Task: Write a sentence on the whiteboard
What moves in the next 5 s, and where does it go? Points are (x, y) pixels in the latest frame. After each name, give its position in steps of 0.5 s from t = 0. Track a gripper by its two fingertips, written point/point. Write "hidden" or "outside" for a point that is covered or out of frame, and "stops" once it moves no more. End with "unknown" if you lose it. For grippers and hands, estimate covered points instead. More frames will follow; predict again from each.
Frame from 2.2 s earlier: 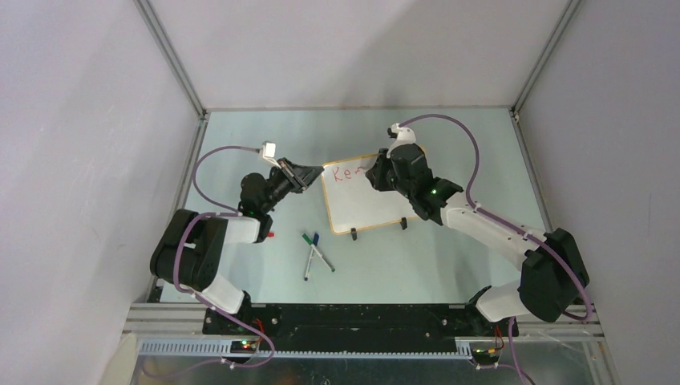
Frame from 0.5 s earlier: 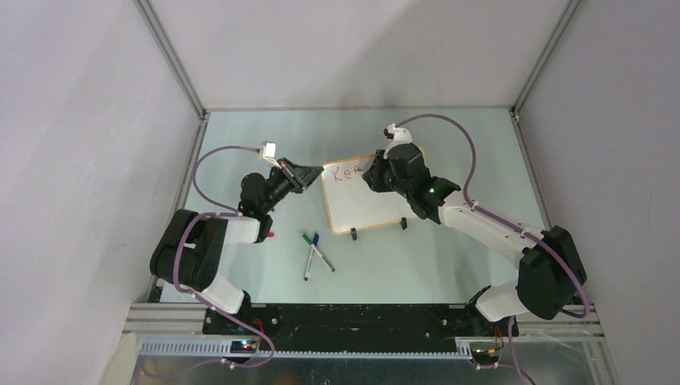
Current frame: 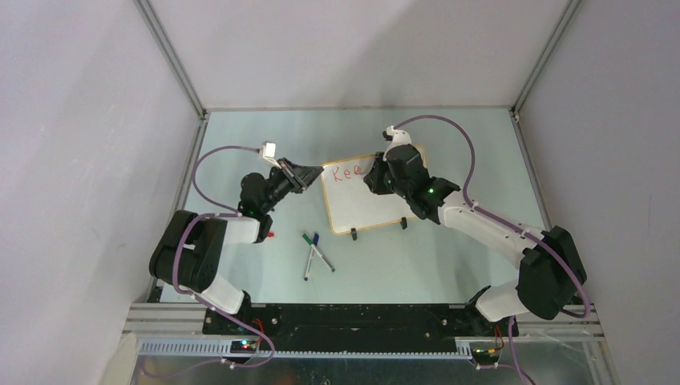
red marker: (370, 175) (374, 177) (378, 172) (419, 168) (453, 175) (447, 183) (454, 185) (441, 178) (422, 173) (390, 176) (381, 174)
robot's left gripper: (321, 168)/(322, 168) (321, 168)/(321, 168) (320, 168)/(323, 167) (320, 166)/(323, 165) (321, 166)/(323, 165) (322, 165)/(325, 165) (320, 166)/(327, 164) (303, 162)/(318, 158) (293, 163)/(310, 159) (310, 171)/(319, 169) (315, 171)/(322, 169)
robot's right gripper: (367, 178)/(369, 178) (370, 179)/(372, 179) (373, 171)/(374, 170) (434, 156)/(435, 157) (442, 174)/(444, 175) (436, 183)/(438, 184) (451, 183)/(453, 184) (437, 166)/(439, 166) (414, 170)/(416, 170) (380, 178)/(382, 178) (371, 178)/(372, 178)

